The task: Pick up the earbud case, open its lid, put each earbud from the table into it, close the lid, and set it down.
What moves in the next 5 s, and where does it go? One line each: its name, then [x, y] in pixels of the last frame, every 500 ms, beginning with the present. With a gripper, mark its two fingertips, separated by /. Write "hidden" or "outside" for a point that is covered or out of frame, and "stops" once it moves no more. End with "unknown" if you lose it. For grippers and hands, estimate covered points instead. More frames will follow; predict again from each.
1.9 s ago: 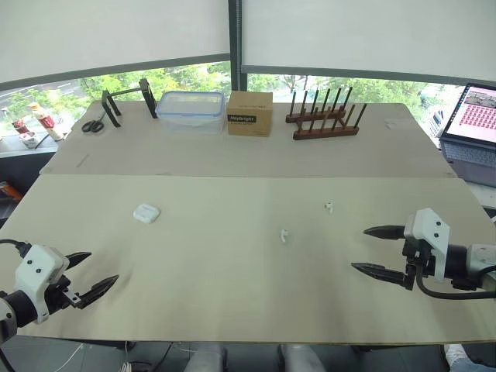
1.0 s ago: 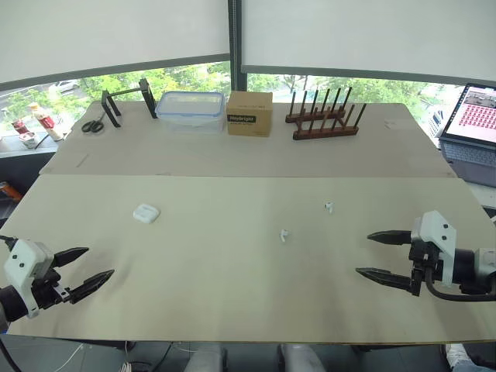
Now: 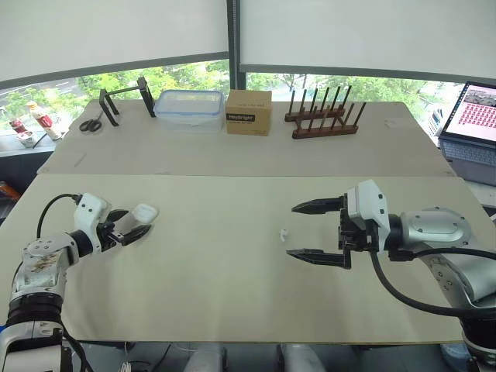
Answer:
white earbud case: [146, 213] [146, 213] [146, 222] [219, 211] [250, 206] [252, 207] [253, 207] [255, 209] [258, 216] [260, 222] [261, 222]
left gripper: [129, 211]/[151, 226] [142, 203]/[164, 218] [143, 212]/[161, 225] [222, 196]/[233, 221] [257, 190]/[259, 223] [261, 190]/[263, 223] [258, 186]/[263, 222] [254, 188]/[260, 224] [256, 201]/[260, 226] [257, 213]/[260, 229] [255, 214]/[258, 229]
right gripper: [291, 210]/[286, 252] [281, 212]/[277, 254] [281, 212]/[276, 254] [273, 214]/[260, 240] [262, 212]/[247, 224] [254, 210]/[244, 215] [253, 210]/[248, 214] [256, 210]/[251, 217] [259, 212]/[255, 224] [262, 215]/[259, 231] [263, 215]/[260, 231]

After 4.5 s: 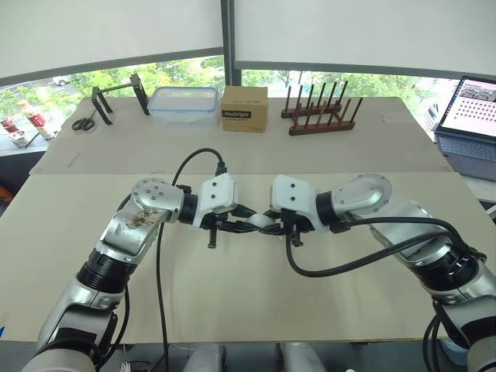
white earbud case: [260, 222] [261, 222] [262, 222] [262, 224] [263, 225] [263, 225] [262, 223] [259, 218] [257, 214] [257, 213] [249, 195]
left gripper: [257, 213]/[260, 229] [255, 214]/[258, 229] [253, 216]/[256, 229] [255, 212]/[256, 235] [257, 209]/[258, 239] [256, 214]/[259, 234] [254, 215]/[259, 229] [251, 211]/[256, 224] [249, 209]/[254, 221] [249, 210]/[255, 223] [242, 197]/[248, 208]
right gripper: [262, 215]/[259, 231] [263, 215]/[260, 231] [264, 215]/[260, 231] [265, 215]/[261, 232] [266, 215]/[261, 233] [266, 215]/[262, 236] [265, 210]/[261, 234] [261, 195]/[257, 226] [260, 182]/[255, 217] [267, 171]/[261, 206] [292, 195]/[284, 229]

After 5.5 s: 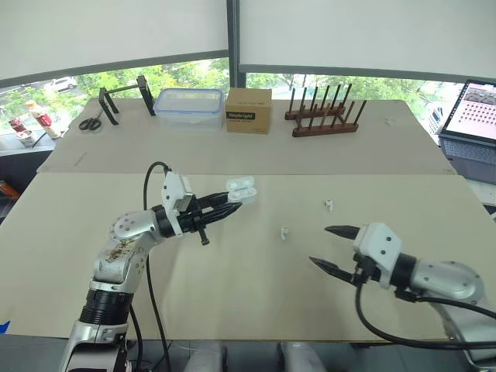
white earbud case: [242, 191] [244, 187] [242, 192] [239, 197] stops
white earbud: [284, 235] [284, 235] [291, 246] [299, 257] [307, 268] [360, 298] [360, 303] [353, 297] [363, 298] [367, 300] [367, 300]
left gripper: [235, 194]/[242, 203] [238, 190]/[246, 200] [236, 195]/[243, 205] [233, 199]/[241, 209] stops
right gripper: [324, 229]/[309, 257] [295, 222]/[274, 229] [299, 236]/[284, 243] [302, 249]/[294, 258] [305, 263]/[305, 273] [355, 295]/[360, 305] [354, 299]/[358, 310] [347, 292]/[349, 303] [357, 288]/[360, 310] [358, 287]/[363, 313] [358, 289]/[363, 313]

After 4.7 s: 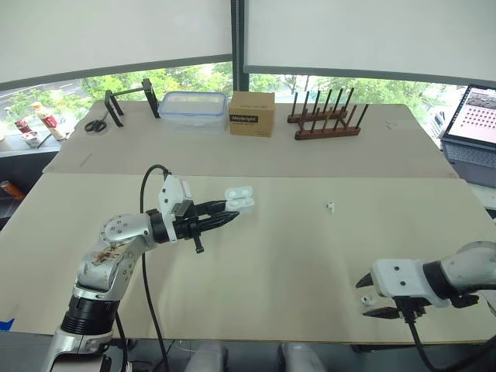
white earbud case: [239, 200] [240, 200] [241, 201] [242, 198] [241, 192] [242, 182] [245, 159] [246, 157] [247, 159] [247, 161] [245, 158]
white earbud: [367, 300] [367, 300] [367, 300] [359, 291] [341, 270] [313, 237] [245, 156] [240, 160] stops
left gripper: [233, 202]/[239, 212] [233, 203]/[240, 213] [234, 203]/[241, 213] [235, 201]/[242, 211] [234, 195]/[242, 204] [235, 186]/[243, 195] [239, 164]/[249, 173] [241, 163]/[250, 172] [241, 165]/[249, 174] [241, 167]/[248, 177] [239, 164]/[247, 172]
right gripper: [356, 287]/[362, 314] [359, 290]/[363, 312] [362, 293]/[365, 310] [357, 286]/[358, 299] [339, 265]/[339, 277] [313, 232]/[310, 241] [248, 153]/[244, 151] [241, 154]/[238, 152] [241, 156]/[236, 156] [242, 158]/[235, 160] [267, 158]/[250, 167]

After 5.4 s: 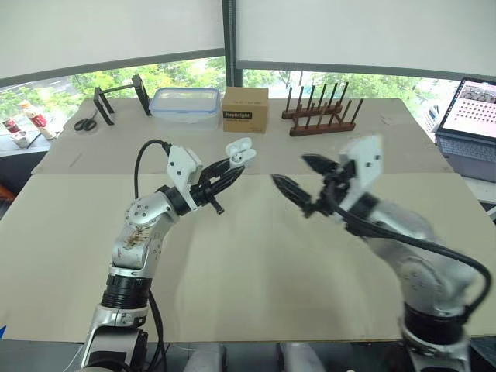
white earbud case: [241, 153] [235, 167] [236, 170] [236, 170] [235, 172] [235, 176] [237, 181] [239, 186] [240, 189] stops
white earbud: [238, 158] [231, 171] [232, 175] [232, 175] [231, 177] [230, 181] [232, 186] [234, 189] [236, 192] stops
white earbud: hidden [329, 206] [329, 206] [329, 206] [323, 211] [309, 223] [350, 286] [368, 311] [371, 311] stops
left gripper: [236, 158]/[245, 166] [229, 170]/[238, 180] [229, 174]/[238, 184] [229, 174]/[238, 184] [229, 176]/[238, 185] [229, 180]/[238, 189] [230, 185]/[239, 194] [232, 189]/[240, 198] [233, 192]/[242, 201] stops
right gripper: [301, 156]/[270, 174] [390, 233]/[357, 246] [361, 204]/[329, 215] [345, 199]/[322, 210] [328, 203]/[313, 212] [310, 219]/[305, 226] [345, 281]/[346, 291] [362, 301]/[365, 317] [365, 293]/[369, 316] [368, 295]/[370, 322] [367, 298]/[366, 322]

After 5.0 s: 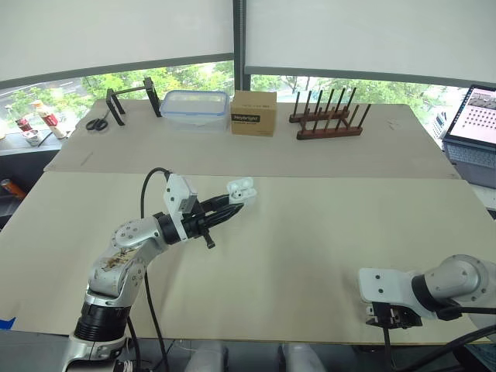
white earbud case: [243, 191] [242, 191] [245, 182] [248, 172] [250, 167] [252, 172] [267, 198] [277, 209] [273, 211] [267, 231] [263, 229]
white earbud: [238, 195] [237, 195] [240, 185] [243, 175] [244, 170] [246, 176] [261, 199] [270, 209] hidden hidden hidden
white earbud: [373, 312] [370, 312] [325, 253] [280, 193] [253, 160] [257, 172] [273, 198] [284, 210] hidden hidden hidden
left gripper: [236, 195]/[244, 204] [235, 195]/[243, 204] [238, 185]/[248, 194] [242, 175]/[252, 185] [243, 170]/[253, 179] [245, 175]/[253, 185] [259, 197]/[265, 210] [268, 205]/[274, 219] [266, 208]/[271, 218] [263, 231]/[267, 232] [257, 227]/[260, 225]
right gripper: [367, 298]/[366, 322] [367, 307]/[366, 319] [324, 245]/[320, 255] [280, 183]/[274, 191] [256, 149]/[247, 158] [269, 153]/[258, 165] [298, 149]/[290, 159] [272, 193]/[269, 197] [281, 214]/[279, 217] [295, 226]/[293, 229] [298, 229]/[297, 232]

